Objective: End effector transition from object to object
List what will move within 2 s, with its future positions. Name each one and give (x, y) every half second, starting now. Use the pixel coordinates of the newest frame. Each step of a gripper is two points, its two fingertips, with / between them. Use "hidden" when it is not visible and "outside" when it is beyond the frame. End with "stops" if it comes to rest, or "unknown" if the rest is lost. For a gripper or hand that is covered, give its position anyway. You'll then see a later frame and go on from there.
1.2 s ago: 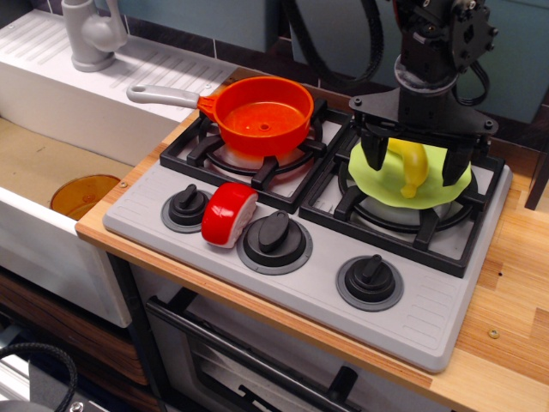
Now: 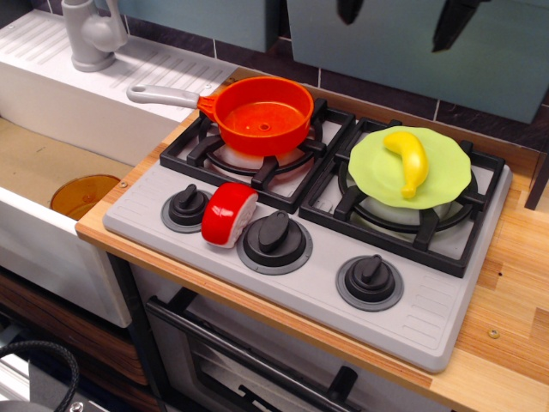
black robot gripper: (347, 22)/(438, 51) (265, 77)/(346, 102) (251, 133)/(319, 157) (234, 160)/(297, 183) (206, 187)/(265, 213)

